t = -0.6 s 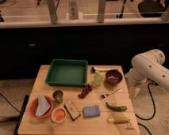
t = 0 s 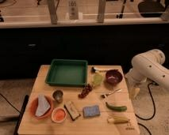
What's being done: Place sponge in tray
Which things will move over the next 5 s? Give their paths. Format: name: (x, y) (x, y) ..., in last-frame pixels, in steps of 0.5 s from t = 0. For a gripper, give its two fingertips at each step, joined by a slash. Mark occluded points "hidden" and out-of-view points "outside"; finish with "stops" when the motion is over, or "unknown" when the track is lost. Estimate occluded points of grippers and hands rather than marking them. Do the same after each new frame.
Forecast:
robot gripper: (134, 98)/(130, 98) (130, 100)/(127, 101) (126, 103)/(123, 103) (123, 105)/(119, 105) (119, 107)/(116, 107) (115, 110)/(112, 109) (111, 112)/(108, 111) (108, 114)/(105, 113) (104, 116)/(101, 115) (101, 118)/(98, 117) (101, 119)/(98, 118)

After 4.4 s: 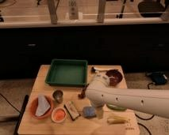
blue sponge: (91, 112) (91, 111) (90, 110) (90, 109) (90, 108) (89, 107) (89, 106) (89, 105) (88, 104) (88, 103) (88, 102)
robot gripper: (101, 118)/(98, 117) (101, 119)/(98, 118) (101, 120)/(98, 119) (102, 120)/(98, 120) (102, 121)/(98, 121) (102, 122)/(98, 122) (102, 123)/(97, 123) (102, 123)/(97, 124) (102, 124)/(97, 124) (103, 125)/(97, 125) (103, 126)/(97, 126)

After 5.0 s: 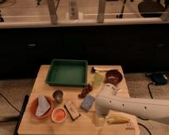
robot gripper: (103, 126)/(97, 126) (102, 125)/(97, 126) (102, 125)/(97, 126) (101, 125)/(96, 125) (101, 124)/(96, 125) (100, 124)/(96, 124) (100, 124)/(96, 124) (99, 123)/(96, 124) (99, 123)/(96, 123) (98, 123)/(95, 123) (98, 122)/(95, 122)

